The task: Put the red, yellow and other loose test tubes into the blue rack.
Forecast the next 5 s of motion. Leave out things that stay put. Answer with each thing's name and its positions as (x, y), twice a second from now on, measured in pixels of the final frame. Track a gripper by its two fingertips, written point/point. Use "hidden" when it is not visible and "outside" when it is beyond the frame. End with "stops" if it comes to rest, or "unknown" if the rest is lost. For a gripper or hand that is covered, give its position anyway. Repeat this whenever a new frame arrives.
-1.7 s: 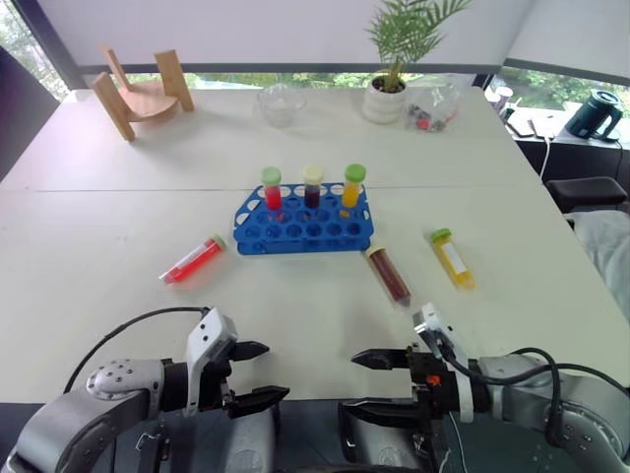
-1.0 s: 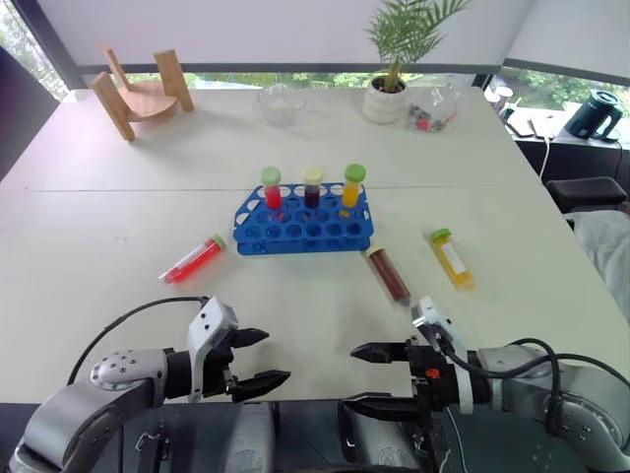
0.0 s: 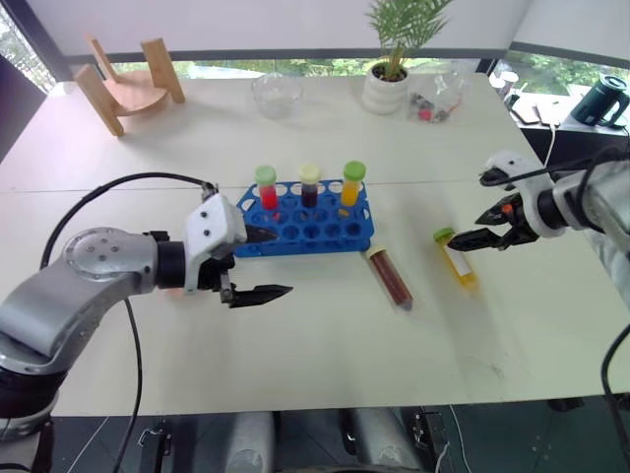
yellow test tube with green cap and white label: (457, 258) (424, 230) (391, 202) (348, 199) (343, 202) (339, 206) (344, 217) (342, 217) (343, 218) hidden hidden
brown test tube with cream cap: (391, 277) (382, 274) (374, 271) (380, 271) (378, 271) (378, 271) (379, 271) (377, 271) (390, 268) (352, 238) (290, 202)
red test tube with green cap: (193, 268) hidden hidden (182, 262) stops
left gripper: (279, 236)/(293, 288) (275, 244)/(289, 294) (272, 253)/(285, 300) (241, 248)/(256, 291) (237, 253)/(252, 295) (237, 256)/(252, 298) (241, 258)/(254, 301) (258, 268)/(271, 314) (269, 267)/(286, 312) (243, 259)/(262, 300) (208, 248)/(227, 285)
right gripper: (474, 223)/(446, 244) (432, 203)/(409, 222) (390, 183)/(373, 199) (358, 179)/(334, 187) (351, 181)/(328, 190) (348, 182)/(322, 196) (369, 191)/(335, 221) (383, 237)/(366, 260) (387, 252)/(375, 269) (351, 217)/(332, 234) (295, 176)/(269, 190)

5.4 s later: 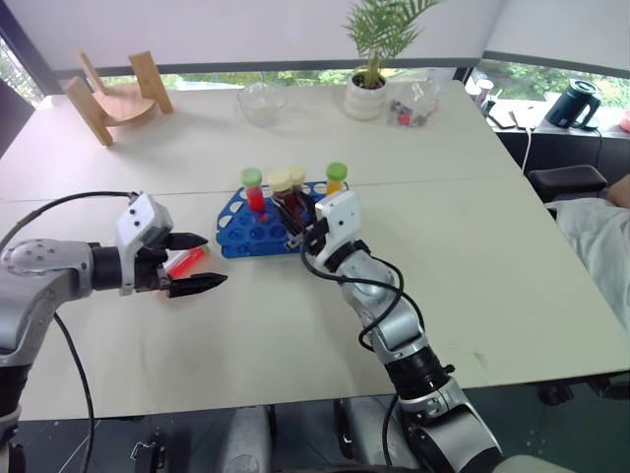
brown test tube with cream cap: (288, 207) (292, 206) (294, 222) (296, 221) (300, 220) (303, 220) stops
red test tube with green cap: (177, 266) (176, 267) (174, 267) (174, 267) (179, 264) (180, 230) (180, 187) (246, 190) (261, 204) (264, 209) (263, 216)
left gripper: (209, 240)/(228, 277) (211, 241)/(231, 276) (210, 243)/(230, 277) (166, 210)/(194, 243) (174, 234)/(192, 263) (183, 208)/(195, 229) (186, 170)/(195, 184) (239, 174)/(259, 180) (251, 189)/(273, 197) (244, 217)/(266, 232) (227, 264)/(248, 286)
right gripper: (294, 187)/(271, 197) (298, 185)/(275, 193) (299, 186)/(266, 205) (310, 122)/(257, 166) (304, 281)/(305, 345) (310, 274)/(305, 332) (324, 261)/(312, 312) (337, 238)/(325, 282) (335, 241)/(322, 284) (338, 254)/(324, 294) (346, 274)/(333, 314)

